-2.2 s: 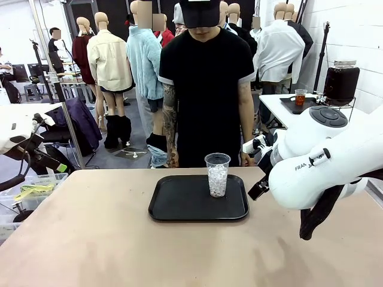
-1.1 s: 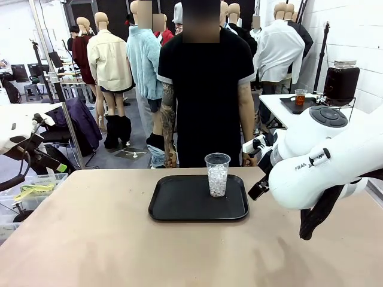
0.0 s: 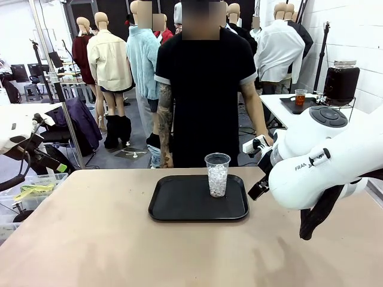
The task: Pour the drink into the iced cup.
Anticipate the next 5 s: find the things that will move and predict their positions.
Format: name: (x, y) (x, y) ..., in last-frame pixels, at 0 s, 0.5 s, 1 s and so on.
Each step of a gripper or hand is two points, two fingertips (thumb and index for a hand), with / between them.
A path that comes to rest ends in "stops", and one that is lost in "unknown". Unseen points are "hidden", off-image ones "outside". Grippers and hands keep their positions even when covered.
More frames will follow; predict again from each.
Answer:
hand on the left: (172, 168)/(169, 173) (166, 168)/(163, 173) (162, 167)/(159, 173) (160, 167)/(157, 173) (161, 167)/(158, 173) (162, 167)/(159, 173) (165, 167)/(162, 172) stops
hand on the right: (264, 152)/(269, 158) (232, 146)/(231, 155) (223, 142)/(224, 150) (221, 139)/(223, 146) (222, 139)/(223, 147) (224, 138)/(226, 146) (228, 136)/(229, 145) (229, 135)/(230, 143) (227, 133)/(229, 141) stops
robot's right gripper: (273, 184)/(253, 198) (273, 184)/(253, 198) (273, 184)/(253, 198) (273, 184)/(253, 198) (273, 184)/(253, 198) (274, 184)/(255, 197) (284, 175)/(275, 190) (285, 158)/(285, 174) (280, 158)/(280, 174) (267, 167)/(271, 180) (251, 176)/(258, 188)

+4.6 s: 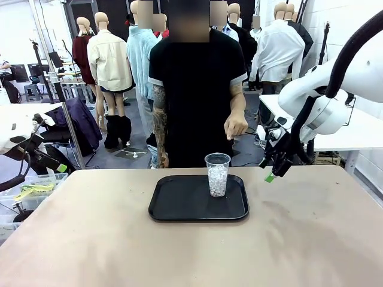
robot's right gripper: (263, 168)/(268, 181) (248, 177)/(256, 189) (237, 175)/(243, 188) (228, 175)/(233, 188) (230, 174)/(232, 187) (229, 173)/(231, 185) (224, 170)/(226, 182) (220, 171)/(222, 183) (215, 172)/(217, 184) (212, 176)/(215, 187) (212, 176)/(215, 188)

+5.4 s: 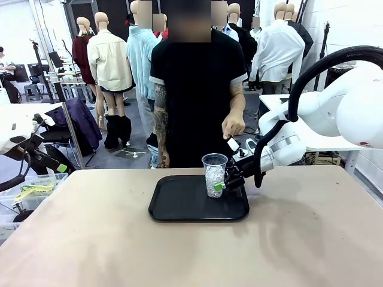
clear plastic cup with ice: (215, 175) (215, 175) (215, 175) (215, 175) (215, 175) (214, 175) (214, 175) (214, 175) (216, 172) (222, 164) (224, 164)
hand on the right: (224, 132)/(225, 139) (224, 132)/(224, 139) (223, 132)/(223, 140) (223, 132)/(222, 140) (222, 133)/(221, 140) (221, 133)/(220, 141) (221, 133)/(220, 141) (221, 134)/(220, 141) (225, 146)/(227, 153) (234, 157)/(238, 163) (235, 158)/(239, 165)
robot's right gripper: (211, 177)/(215, 188) (211, 177)/(215, 188) (211, 177)/(215, 187) (211, 178)/(215, 187) (211, 177)/(215, 187) (210, 178)/(214, 187) (211, 178)/(214, 186) (211, 178)/(214, 186) (212, 176)/(215, 184) (218, 167)/(221, 176) (220, 167)/(223, 176)

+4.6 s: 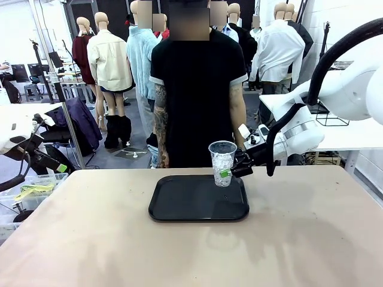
clear plastic cup with ice: (223, 163) (224, 164) (228, 145) (231, 127) (232, 120) (232, 119) (231, 119) (230, 118) (227, 115) stops
hand on the right: (236, 158)/(240, 165) (235, 158)/(239, 164) (226, 149)/(238, 160) (218, 141)/(237, 156) (215, 136)/(229, 150) (216, 134)/(227, 146) (217, 132)/(224, 142) (218, 130)/(222, 138) (217, 127)/(229, 130) (217, 126)/(229, 127) (217, 125)/(228, 125)
robot's right gripper: (219, 166)/(221, 175) (220, 167)/(223, 176) (229, 143)/(230, 152) (230, 123)/(230, 130) (230, 123)/(229, 130) (230, 123)/(229, 129) (230, 122)/(229, 129) (238, 121)/(237, 130) (263, 133)/(261, 142) (290, 157)/(282, 166) (295, 162)/(285, 170)

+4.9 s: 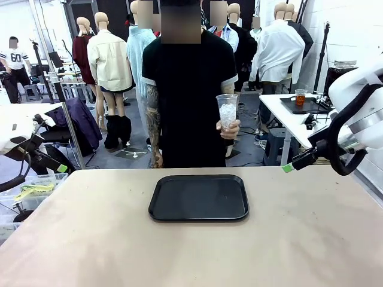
clear plastic cup with ice: (227, 114) (223, 114) (221, 114) (222, 113) (224, 112) (238, 106) (259, 96) (274, 99) (289, 105) (302, 109) (310, 109)
hand on the left: (162, 167)/(159, 173) (160, 167)/(157, 172) (160, 167)/(157, 173) (159, 167)/(156, 172) (162, 167)/(159, 172) (178, 166)/(175, 172) (201, 166)/(196, 172) (241, 144)/(238, 149) (285, 117)/(284, 121) (316, 100)/(318, 102) (323, 91)/(325, 88)
hand on the right: (217, 125)/(229, 126) (214, 125)/(225, 125) (212, 125)/(224, 125) (212, 124)/(224, 124) (215, 123)/(227, 123) (229, 116)/(241, 117) (251, 106)/(261, 107) (267, 104)/(277, 106) (283, 105)/(292, 109) (298, 106)/(305, 111) (310, 104)/(311, 110)
robot's right gripper: (295, 163)/(285, 170) (294, 162)/(285, 169) (294, 162)/(285, 169) (304, 160)/(293, 168) (332, 161)/(317, 167) (329, 160)/(314, 167) stops

